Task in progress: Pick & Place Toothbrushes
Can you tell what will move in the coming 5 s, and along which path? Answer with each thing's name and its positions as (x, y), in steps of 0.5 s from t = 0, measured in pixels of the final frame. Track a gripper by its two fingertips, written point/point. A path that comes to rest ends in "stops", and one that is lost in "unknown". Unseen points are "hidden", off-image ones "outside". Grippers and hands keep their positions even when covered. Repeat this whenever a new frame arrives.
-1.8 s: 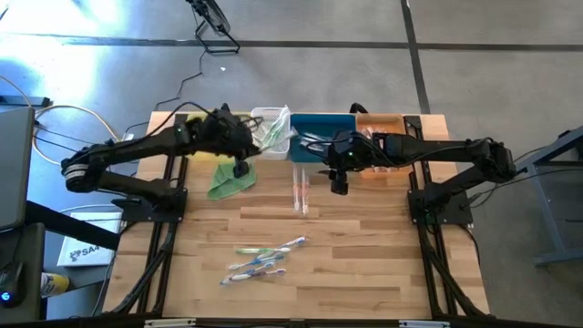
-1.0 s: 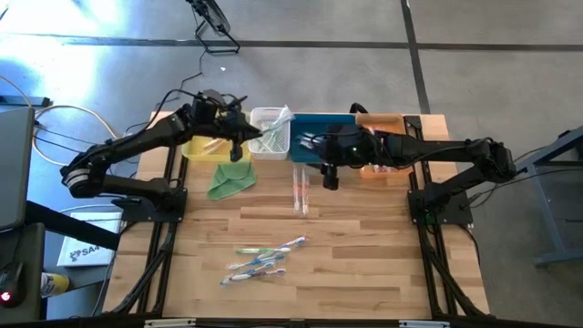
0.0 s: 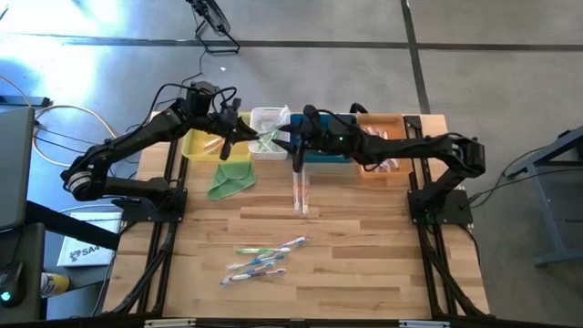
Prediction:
wrapped green toothbrush: (264, 133) (264, 133) (264, 133) (264, 133) (265, 132) (270, 128) (275, 125) (275, 128) stops
robot's left gripper: (259, 136)/(259, 137) (259, 136)/(259, 137) (259, 136)/(259, 137) (259, 136)/(259, 137) (259, 133)/(258, 139) (260, 129)/(258, 141) (251, 121)/(251, 135) (244, 124)/(244, 138) stops
robot's right gripper: (274, 139)/(277, 129) (274, 134)/(277, 123) (270, 130)/(272, 126) (270, 130)/(270, 130) (270, 131)/(270, 131) (272, 130)/(272, 130) (277, 118)/(277, 118) (279, 124)/(279, 124) (284, 132)/(284, 132) (280, 131)/(284, 126) (278, 140)/(283, 132)

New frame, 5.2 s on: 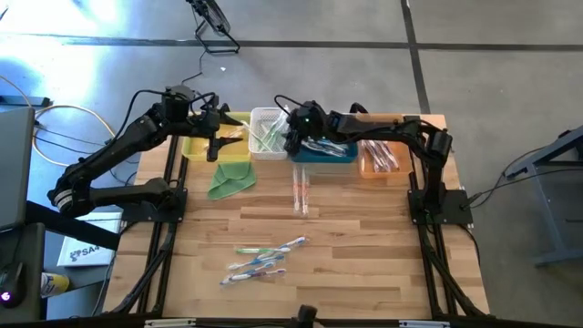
robot's left gripper: (242, 125)/(242, 138) (242, 125)/(242, 138) (242, 126)/(242, 139) (240, 126)/(240, 139) (244, 137)/(245, 149) (252, 156)/(251, 165) (255, 165)/(254, 175) (257, 164)/(257, 173) (258, 161)/(258, 170) (262, 165)/(262, 174) (272, 180)/(271, 189)
robot's right gripper: (282, 135)/(287, 127) (267, 136)/(270, 125) (270, 130)/(274, 120) (278, 162)/(278, 162) (282, 165)/(282, 165) (303, 161)/(303, 161) (332, 161)/(332, 161) (346, 164)/(346, 164) (349, 171)/(349, 171) stops

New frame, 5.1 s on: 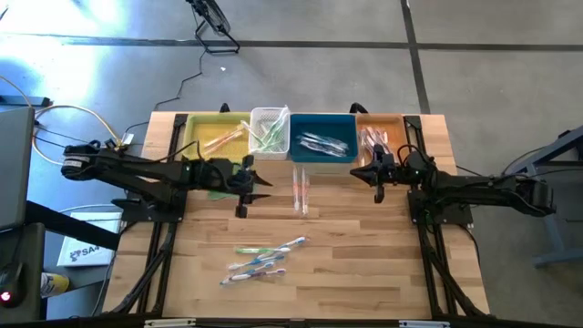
robot's left gripper: (272, 185)/(271, 194) (279, 201)/(278, 211) (280, 217)/(279, 226) (279, 221)/(278, 230) (281, 220)/(280, 230) (288, 228)/(286, 237) (288, 229)/(287, 238) (283, 229)/(282, 238) stops

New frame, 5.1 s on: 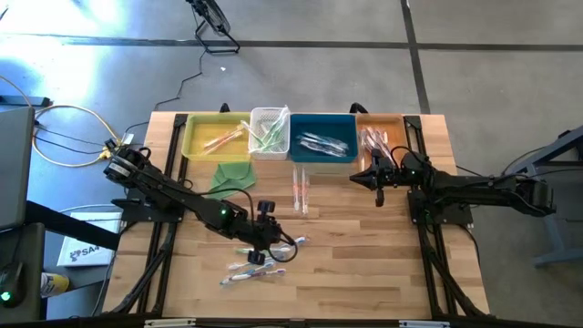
robot's left gripper: (281, 229)/(279, 238) (287, 232)/(286, 241) (282, 248)/(280, 257) (274, 248)/(272, 256) (271, 243)/(270, 251) (273, 248)/(272, 256) (273, 249)/(272, 257) (276, 250)/(275, 258) stops

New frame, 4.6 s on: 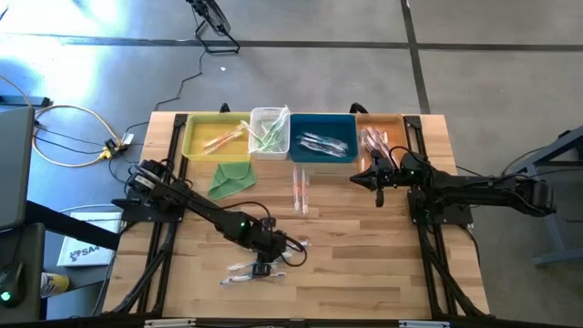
wrapped green toothbrush: (265, 247) (265, 247) (266, 248) (267, 246) (272, 235) (275, 218) (261, 217) (268, 212) (281, 206) (291, 179) (281, 150)
robot's left gripper: (277, 248)/(276, 256) (277, 250)/(276, 255) (276, 252)/(276, 253) (276, 252)/(276, 253) (281, 236)/(281, 236) (290, 204)/(290, 205) (267, 208)/(267, 209) (275, 214)/(276, 214) (294, 208)/(295, 208) (302, 177)/(302, 177) (296, 133)/(296, 134)

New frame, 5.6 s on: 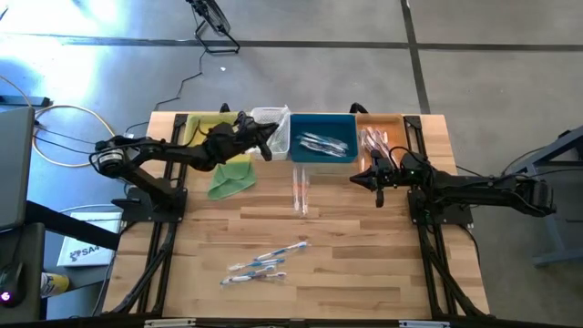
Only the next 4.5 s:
robot's left gripper: (278, 124)/(278, 124) (276, 124)/(277, 124) (278, 119)/(278, 119) (285, 122)/(285, 122) (279, 123)/(281, 125) (275, 117)/(283, 121) (273, 111)/(283, 116) (279, 115)/(288, 122) (294, 128)/(302, 139) (307, 173)/(311, 189)

